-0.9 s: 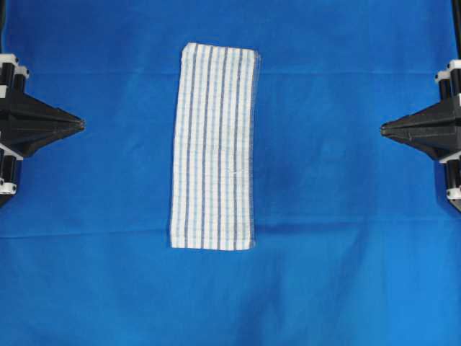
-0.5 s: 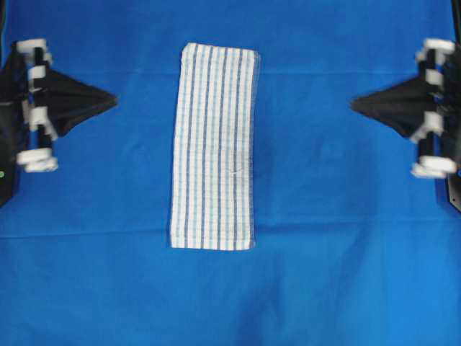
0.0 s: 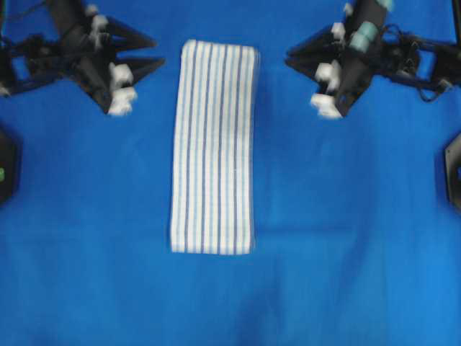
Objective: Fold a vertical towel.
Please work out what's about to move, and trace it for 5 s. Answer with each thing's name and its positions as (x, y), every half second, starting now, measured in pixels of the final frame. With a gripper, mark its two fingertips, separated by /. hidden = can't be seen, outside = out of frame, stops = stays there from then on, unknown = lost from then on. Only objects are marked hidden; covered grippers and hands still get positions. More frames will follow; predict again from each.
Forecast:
white towel with blue stripes: (215, 147) (215, 147) (215, 146) (215, 144) (217, 129) (218, 126) (218, 135) (218, 148) (217, 161) stops
robot's left gripper: (156, 44)/(167, 68) (181, 35)/(201, 66) (189, 40)/(200, 56) (192, 46)/(196, 51) (197, 22)/(201, 27) (196, 16)/(200, 22) (195, 29)/(198, 36) (184, 111)/(185, 119) (185, 171)/(185, 179) (180, 190)/(180, 197) (180, 190)/(179, 198)
robot's right gripper: (281, 74)/(291, 47) (255, 68)/(270, 36) (249, 63)/(257, 46) (250, 62)/(256, 49) (257, 42)/(264, 29) (256, 28)/(264, 15) (253, 28)/(260, 13) (255, 113)/(258, 96) (257, 175)/(259, 159) (253, 193)/(254, 177) (249, 194)/(250, 178)

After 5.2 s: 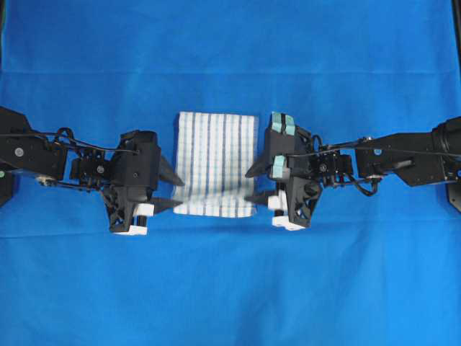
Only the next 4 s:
robot's left gripper: (182, 183)/(180, 205) (175, 178)/(170, 215) (145, 144)/(138, 190) (80, 113)/(75, 159) (56, 123)/(51, 165) stops
robot's right gripper: (246, 207)/(249, 169) (250, 224)/(251, 181) (276, 183)/(277, 133) (363, 155)/(362, 100) (397, 159)/(396, 111) (393, 160)/(393, 114) stops

